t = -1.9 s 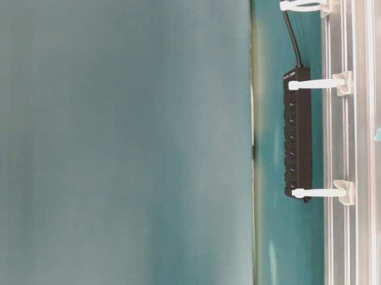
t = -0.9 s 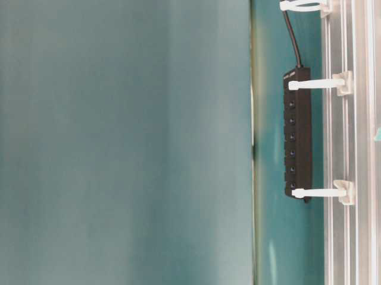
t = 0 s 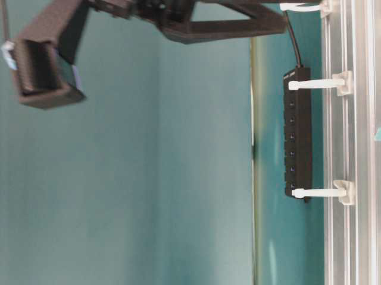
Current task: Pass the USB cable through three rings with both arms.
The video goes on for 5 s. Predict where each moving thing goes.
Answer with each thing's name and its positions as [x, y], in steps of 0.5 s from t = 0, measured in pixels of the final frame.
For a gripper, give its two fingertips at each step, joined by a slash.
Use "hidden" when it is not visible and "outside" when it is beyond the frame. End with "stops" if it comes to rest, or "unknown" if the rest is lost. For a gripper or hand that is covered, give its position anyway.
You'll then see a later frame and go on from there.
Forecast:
right gripper: [285, 25]/[301, 0] [328, 37]/[359, 5] [362, 48]/[379, 17] [378, 56]/[380, 34] [380, 60]/[380, 41] [380, 58]/[380, 45] [380, 57]/[380, 50] [380, 61]/[380, 58] [380, 54]/[380, 54] [380, 39]/[380, 39] [322, 18]/[325, 16]

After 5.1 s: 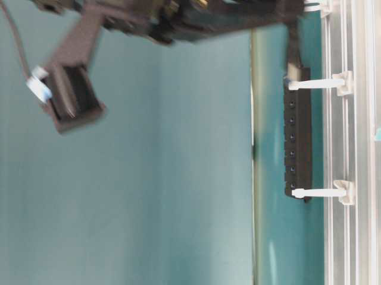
black USB cable: [293, 43] [233, 8] hidden hidden hidden hidden hidden hidden [305, 12] [309, 18] [309, 23]
right gripper: [299, 12]/[304, 9] outside outside outside outside outside outside outside outside outside [318, 0]/[321, 0]
left gripper: outside outside outside outside outside outside outside outside [57, 266]/[62, 268] [105, 211]/[110, 213] [169, 121]/[174, 123]

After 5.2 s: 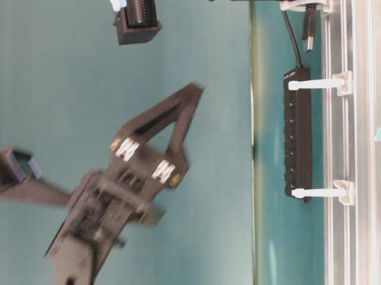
black USB cable: [310, 25] [309, 25] [309, 25] [309, 25] [309, 26] [308, 27] [308, 27] [308, 27] [306, 27] [302, 27] [289, 31]
right gripper: [318, 0]/[321, 0] [318, 0]/[321, 0] [318, 0]/[321, 0] [318, 0]/[321, 0] [318, 0]/[321, 0] [317, 0]/[320, 0] [317, 0]/[320, 0] [317, 0]/[320, 0] [312, 0]/[320, 0] [303, 0]/[315, 0] [289, 20]/[308, 16]
left gripper: [195, 85]/[200, 87] [239, 64]/[249, 63] [283, 43]/[297, 40] [310, 33]/[329, 26] [310, 38]/[334, 29] [311, 38]/[335, 30] [315, 33]/[331, 29] [320, 28]/[327, 27] [318, 29]/[325, 29] [314, 31]/[319, 32] [294, 40]/[299, 41]

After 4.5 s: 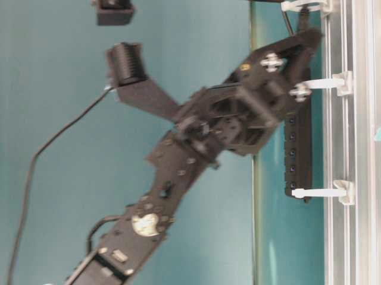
black USB cable: [302, 27] [289, 31] [276, 35] [271, 36] [271, 36] [280, 35] [302, 31] [315, 36] [321, 48] [320, 55] [318, 62]
right gripper: [304, 0]/[316, 0] [289, 19]/[308, 15] [275, 39]/[300, 31] [275, 47]/[289, 41] [282, 43]/[288, 39] [298, 29]/[302, 26] [321, 17]/[325, 14] [332, 23]/[336, 19] [337, 42]/[341, 38] [337, 55]/[340, 52] [335, 68]/[338, 65]
left gripper: [314, 31]/[320, 31] [294, 40]/[300, 41] [274, 49]/[280, 51] [265, 52]/[271, 55] [254, 64]/[261, 67] [222, 107]/[229, 110] [185, 159]/[192, 163] [175, 177]/[183, 180] [161, 199]/[171, 204] [174, 200]/[184, 205] [198, 191]/[211, 196]

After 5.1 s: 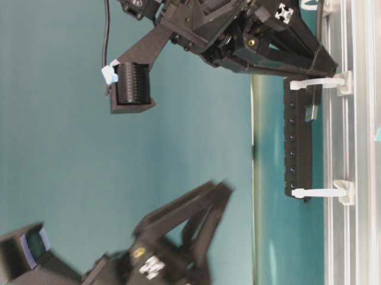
black USB cable: [317, 64] [316, 67] [316, 68] [316, 69] [316, 69] [311, 79] [302, 88] stops
right gripper: [334, 72]/[338, 68] [332, 76]/[336, 72] [333, 78]/[337, 75] [333, 79]/[337, 76] [330, 75]/[337, 71] [313, 86]/[329, 79] [293, 115]/[313, 109] [292, 129]/[309, 128] [293, 135]/[301, 132] [294, 136]/[299, 132] [297, 134]/[302, 130]
left gripper: [212, 183]/[229, 186] [285, 129]/[313, 128] [308, 112]/[336, 104] [323, 103]/[334, 103] [325, 102]/[332, 105] [314, 128]/[320, 131] [288, 145]/[293, 149] [272, 143]/[279, 147] [272, 144]/[278, 148] [271, 143]/[279, 148] [265, 148]/[279, 155]

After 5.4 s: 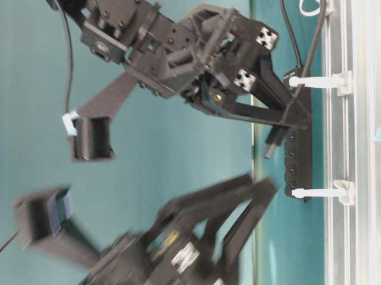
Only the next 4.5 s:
black USB cable: [301, 87] [323, 90] [327, 96] [329, 100] [329, 100] [328, 103] [327, 108] [326, 112] [327, 116] [327, 117]
right gripper: [306, 125]/[311, 121] [339, 129]/[343, 125] [343, 144]/[346, 140] [345, 156]/[349, 152] [346, 155]/[350, 151] [346, 159]/[350, 155] [345, 166]/[349, 162] [344, 172]/[348, 168] [345, 179]/[349, 174] [345, 182]/[349, 178]
left gripper: [249, 176]/[274, 183] [205, 247]/[220, 265] [197, 260]/[210, 278] [193, 264]/[204, 281] [193, 264]/[204, 281] [193, 264]/[204, 281] [194, 265]/[204, 281] [195, 265]/[204, 281] [222, 262]/[237, 278] [275, 241]/[300, 254]

